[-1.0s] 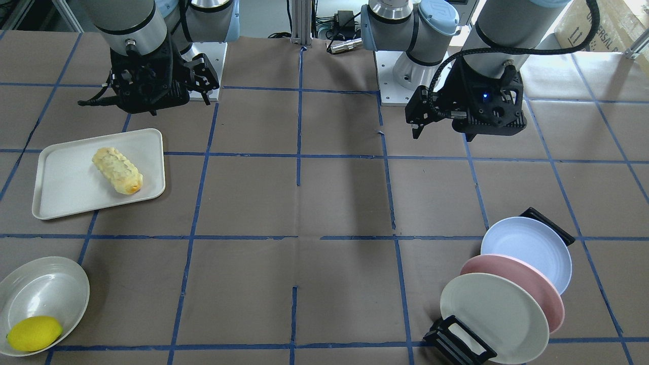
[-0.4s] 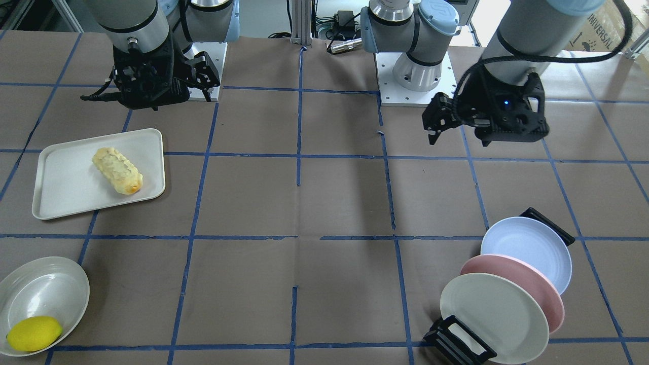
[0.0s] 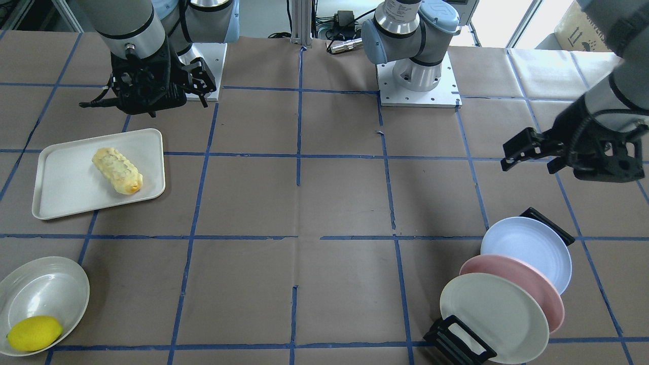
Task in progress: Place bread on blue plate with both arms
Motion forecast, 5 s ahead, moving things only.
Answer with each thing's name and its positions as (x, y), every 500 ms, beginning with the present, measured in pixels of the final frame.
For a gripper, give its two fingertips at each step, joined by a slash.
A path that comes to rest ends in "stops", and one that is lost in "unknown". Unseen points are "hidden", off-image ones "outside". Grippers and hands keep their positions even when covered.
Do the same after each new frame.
yellow bread loaf: (118, 170) (118, 170) (118, 170) (118, 170) (118, 170) (118, 170) (117, 169) (117, 166) (128, 152) (157, 131) (166, 129)
blue plate: (526, 255) (526, 255) (526, 255) (526, 255) (526, 254) (528, 251) (528, 230) (525, 201) (482, 172) (398, 171) (354, 192)
robot's left gripper: (545, 170)/(503, 168) (591, 213)/(555, 208) (592, 250)/(559, 244) (575, 260)/(549, 255) (559, 259)/(551, 257) (566, 257)/(563, 256) (577, 249)/(575, 249) (583, 217)/(581, 216) (529, 172)/(527, 171) (421, 176)/(419, 175) (357, 211)/(356, 211)
robot's right gripper: (203, 106)/(155, 115) (151, 131)/(106, 144) (131, 151)/(93, 167) (139, 155)/(104, 169) (135, 158)/(99, 172) (133, 163)/(98, 178) (134, 166)/(102, 179) (119, 167)/(111, 170) (126, 142)/(121, 144) (168, 116)/(163, 117) (178, 113)/(173, 114)

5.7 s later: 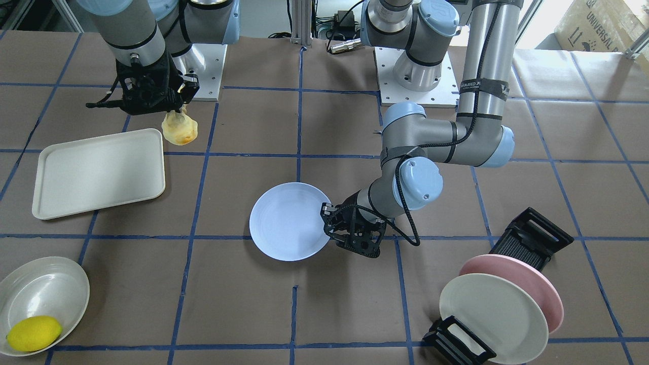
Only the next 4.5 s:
yellow bread loaf: (178, 126) (195, 145) (217, 168) (249, 199) (281, 230) (296, 244) stops
blue plate: (291, 221) (290, 224) (289, 227) (289, 230) stops
robot's left gripper: (330, 228)/(328, 227) (346, 238)/(331, 234) (415, 206)/(377, 202) (456, 163)/(412, 162) (473, 149)/(425, 148) stops
robot's right gripper: (179, 114)/(174, 115) (183, 120)/(178, 121) (231, 163)/(226, 164) (289, 213)/(285, 214) (297, 236)/(290, 238) (305, 240)/(275, 249) (277, 206)/(236, 216) (206, 142)/(160, 145) (189, 103)/(143, 105) (188, 103)/(142, 105)

